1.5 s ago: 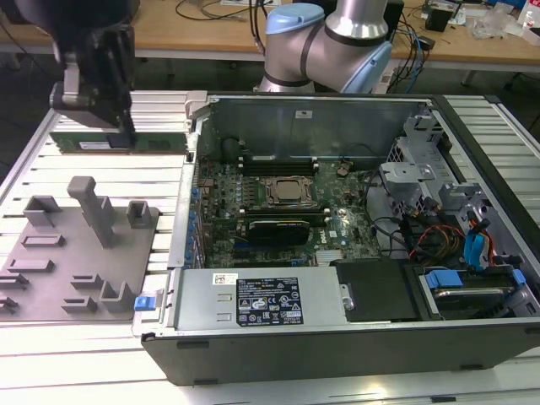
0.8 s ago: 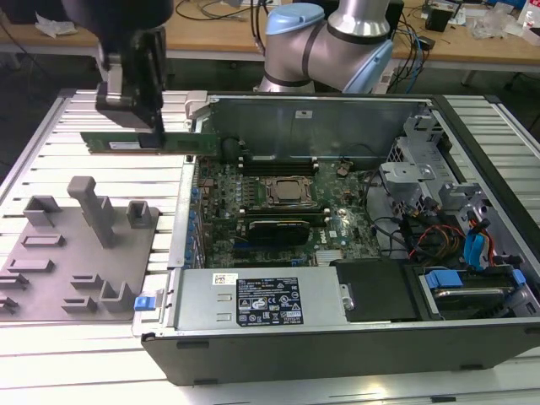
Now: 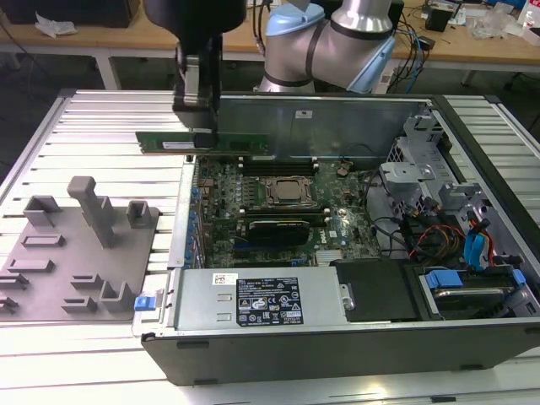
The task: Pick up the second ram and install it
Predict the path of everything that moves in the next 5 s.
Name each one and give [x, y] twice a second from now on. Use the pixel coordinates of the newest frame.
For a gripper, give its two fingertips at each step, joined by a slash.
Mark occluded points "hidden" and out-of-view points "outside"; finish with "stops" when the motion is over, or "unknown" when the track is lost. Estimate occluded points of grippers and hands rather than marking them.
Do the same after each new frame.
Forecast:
green RAM stick: [203, 143] [219, 143] [236, 143] [252, 143] [266, 141] [279, 138] [292, 135] [302, 130] [308, 123] [315, 119] [324, 118]
gripper: [204, 140]/[204, 142] [223, 140]/[223, 142] [240, 140]/[240, 142] [256, 139]/[256, 141] [269, 139]/[269, 141] [279, 138]/[279, 140] [296, 135]/[296, 137] [305, 128]/[306, 130] [310, 121]/[310, 123] [316, 113]/[316, 115] [326, 114]/[326, 116]

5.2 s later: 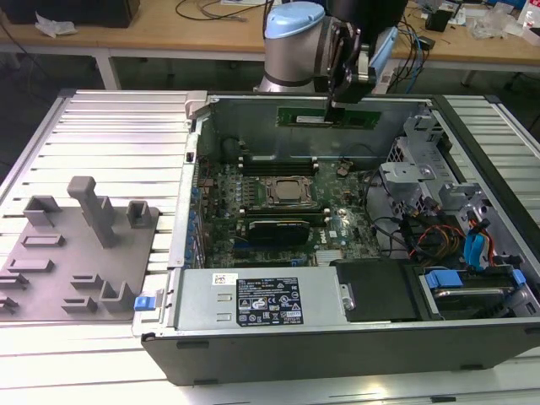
green RAM stick: [328, 118] [337, 122] [341, 127] [339, 133] [337, 139] [335, 144] [334, 149] [332, 153] [331, 157] [331, 161] [330, 163]
gripper: [330, 115]/[331, 117] [344, 119]/[344, 120] [343, 123]/[344, 125] [340, 130]/[340, 132] [338, 137]/[339, 139] [337, 143]/[337, 144] [336, 147]/[336, 149] [335, 152]/[335, 153] [334, 155]/[334, 156] [333, 160]/[333, 162] [332, 161]/[333, 163]

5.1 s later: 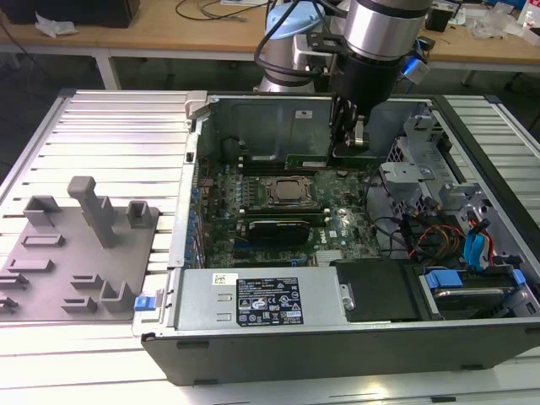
green RAM stick: [330, 163] [330, 163] [325, 162] [318, 160] [315, 162] [312, 164] [310, 167] [307, 173] [305, 178] [303, 180] [300, 184]
gripper: [332, 161]/[333, 163] [332, 161]/[332, 163] [332, 161]/[332, 163] [321, 159]/[321, 160] [317, 160]/[317, 162] [316, 161]/[316, 163] [312, 166]/[312, 168] [310, 171]/[310, 173] [308, 176]/[308, 178] [307, 179]/[308, 181] [302, 182]/[302, 183]

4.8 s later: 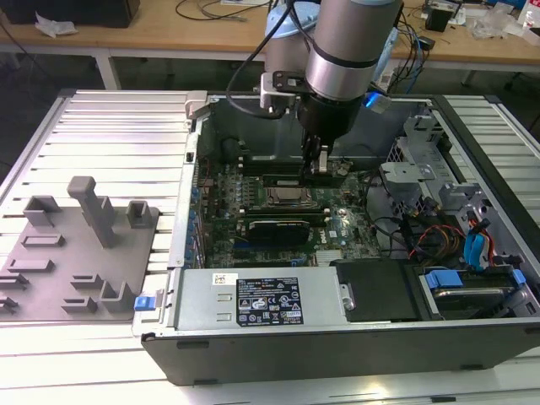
green RAM stick: [302, 181] [298, 188] [294, 194] [290, 200] [287, 205] stops
gripper: [304, 181]/[305, 182] [295, 187]/[295, 189] [292, 195]/[292, 197] [288, 201]/[288, 203] [288, 204]/[288, 205] stops

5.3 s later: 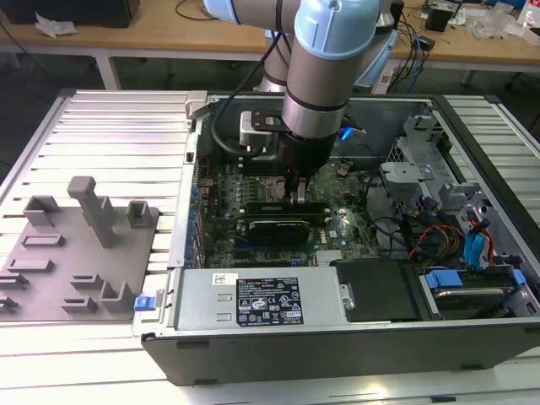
gripper: [288, 207]/[288, 209] [288, 208]/[288, 209] [288, 208]/[288, 210] [288, 208]/[288, 210] [288, 209]/[288, 210] [288, 207]/[288, 212] [290, 192]/[290, 196] [290, 189]/[290, 190] [290, 189]/[290, 190] [295, 189]/[295, 190] [318, 195]/[318, 195]

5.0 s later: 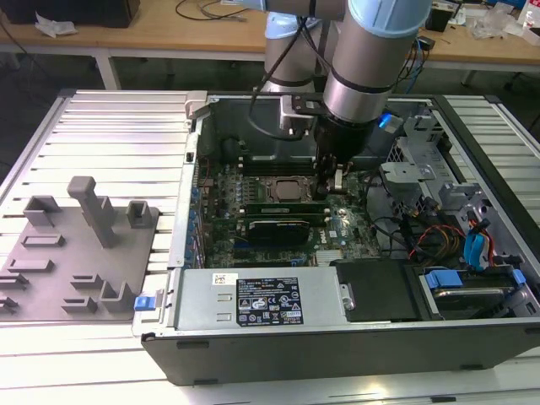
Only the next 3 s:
gripper: [318, 195]/[318, 195] [317, 205]/[317, 205] [316, 205]/[316, 206] [307, 201]/[307, 202] [277, 202]/[277, 203] [265, 205]/[265, 206] [269, 204]/[269, 205]

